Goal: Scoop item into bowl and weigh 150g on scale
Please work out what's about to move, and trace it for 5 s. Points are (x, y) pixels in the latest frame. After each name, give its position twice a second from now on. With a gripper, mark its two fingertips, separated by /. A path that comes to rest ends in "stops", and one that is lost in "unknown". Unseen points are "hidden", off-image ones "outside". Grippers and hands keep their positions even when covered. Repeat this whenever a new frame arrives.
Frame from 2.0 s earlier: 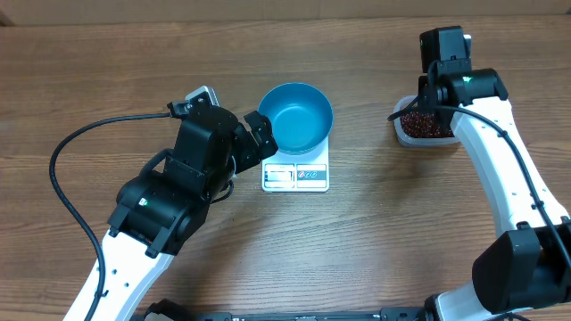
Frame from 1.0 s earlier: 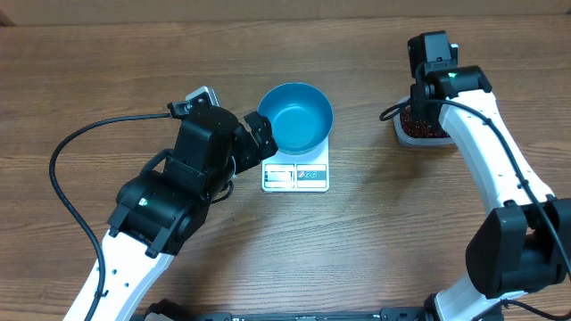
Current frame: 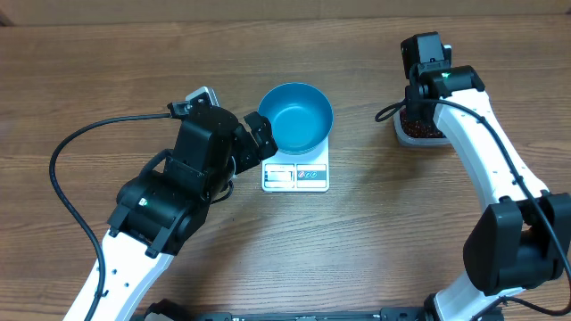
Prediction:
robot's right gripper: (440, 104)/(440, 104) (436, 108)/(436, 108) (431, 109)/(431, 109) (426, 110)/(426, 110) (422, 110)/(422, 110) (427, 108)/(427, 108) (425, 106)/(425, 106) (423, 106)/(423, 106) (429, 107)/(429, 107) (434, 109)/(434, 109) (436, 110)/(436, 110)

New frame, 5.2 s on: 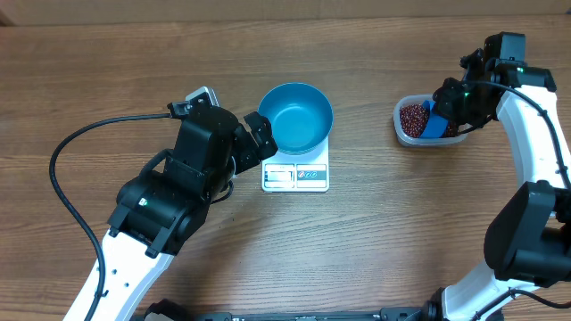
blue plastic scoop: (437, 119) (437, 119) (437, 119) (436, 118) (435, 118) (435, 118) (435, 117) (436, 116) (438, 116) (440, 113) (441, 107)
robot's right gripper: (435, 110)/(435, 110) (437, 111)/(437, 111) (438, 114)/(438, 114) (435, 115)/(435, 115) (435, 115)/(435, 115) (439, 115)/(439, 115) (440, 115)/(440, 115) (445, 115)/(445, 115) (450, 113)/(450, 113) (458, 112)/(458, 112) (459, 107)/(459, 107)

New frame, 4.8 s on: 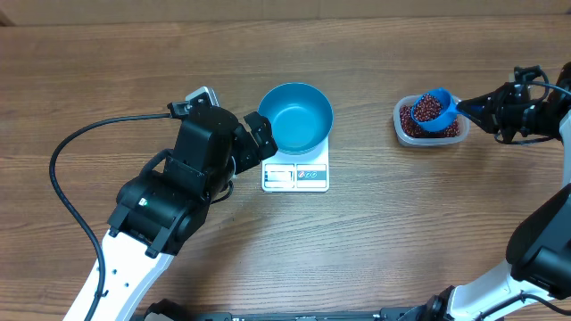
robot's left gripper: (223, 144)/(267, 122) (223, 144)/(267, 122) (223, 144)/(267, 122) (221, 148)/(265, 126) (255, 160)/(269, 162) (272, 169)/(272, 169) (282, 164)/(282, 164) (314, 176)/(314, 176) (326, 176)/(326, 176) (323, 167)/(323, 167) (314, 172)/(315, 172)

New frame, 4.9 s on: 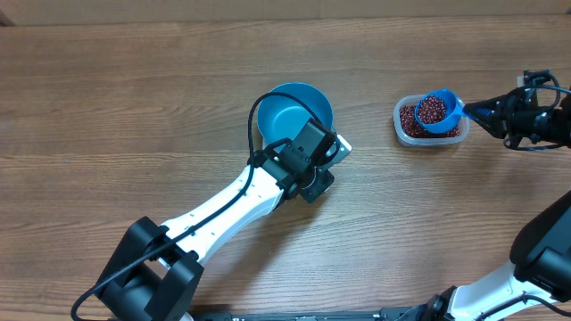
robot's left gripper: (316, 171)/(316, 171) (312, 171)/(312, 172) (310, 175)/(311, 175) (307, 174)/(307, 175) (304, 174)/(304, 174) stops

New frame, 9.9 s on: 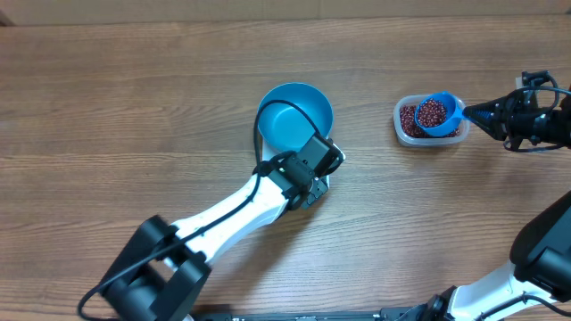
blue plastic scoop: (445, 113) (445, 114) (445, 114) (445, 114) (445, 114) (445, 114) (445, 108) (442, 88) (400, 71) (347, 90) (322, 101)
robot's left gripper: (305, 175)/(305, 175) (282, 161)/(308, 187) (257, 164)/(294, 196) (254, 170)/(290, 202) (239, 163)/(277, 195) stops
robot's right gripper: (465, 113)/(465, 113) (466, 113)/(466, 113) (466, 113)/(466, 113) (466, 113)/(466, 113) (466, 114)/(466, 114) (465, 114)/(465, 114) (465, 111)/(465, 111) (474, 88)/(474, 88) (423, 71)/(423, 71) (368, 85)/(368, 85) (333, 96)/(333, 96)

